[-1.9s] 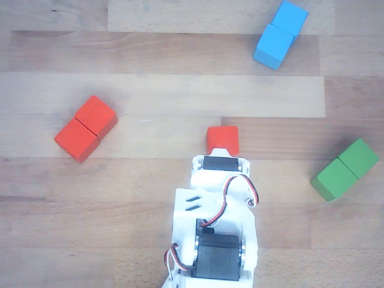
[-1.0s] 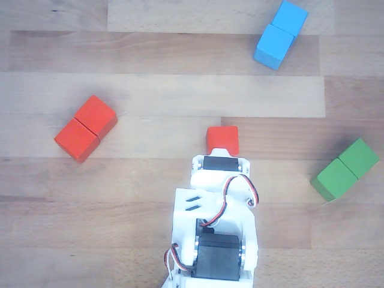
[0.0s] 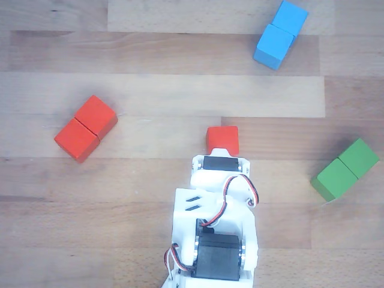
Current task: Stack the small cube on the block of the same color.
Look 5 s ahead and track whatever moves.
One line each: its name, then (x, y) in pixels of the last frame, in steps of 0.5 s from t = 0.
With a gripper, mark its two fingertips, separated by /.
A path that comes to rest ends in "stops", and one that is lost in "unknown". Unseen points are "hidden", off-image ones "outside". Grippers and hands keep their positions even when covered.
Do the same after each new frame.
white robot gripper: (220, 154)/(220, 160) (220, 154)/(220, 160) (224, 143)/(223, 150) (234, 116)/(233, 125) (244, 90)/(242, 100) (239, 103)/(237, 126) (234, 117)/(231, 152) (229, 127)/(226, 170) (223, 128)/(221, 171) (221, 134)/(219, 175) (221, 130)/(219, 170)

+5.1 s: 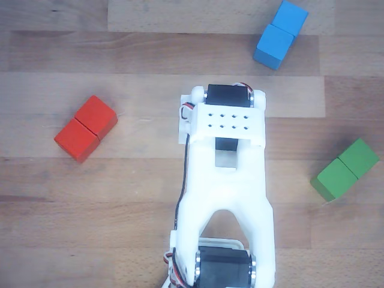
white robot gripper: (221, 128)/(219, 168) (222, 125)/(220, 164) (228, 125)/(225, 163) (230, 126)/(226, 156) (230, 126)/(226, 155) (230, 126)/(226, 154) (231, 113)/(231, 143) (213, 85)/(217, 117) (122, 63)/(137, 92) (62, 84)/(83, 109) (69, 101)/(89, 124)

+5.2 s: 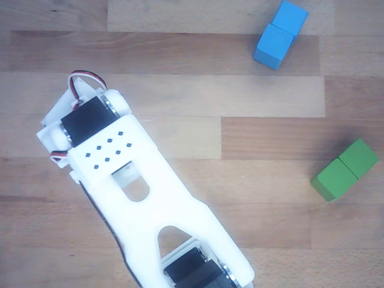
white robot gripper: (71, 108)/(92, 130) (71, 110)/(91, 131) (76, 101)/(99, 128) (80, 92)/(107, 126) (103, 94)/(128, 128) (153, 112)/(167, 138) (202, 131)/(207, 148) (229, 146)/(228, 156) (223, 154)/(222, 160) (221, 153)/(221, 159) (215, 153)/(215, 159)

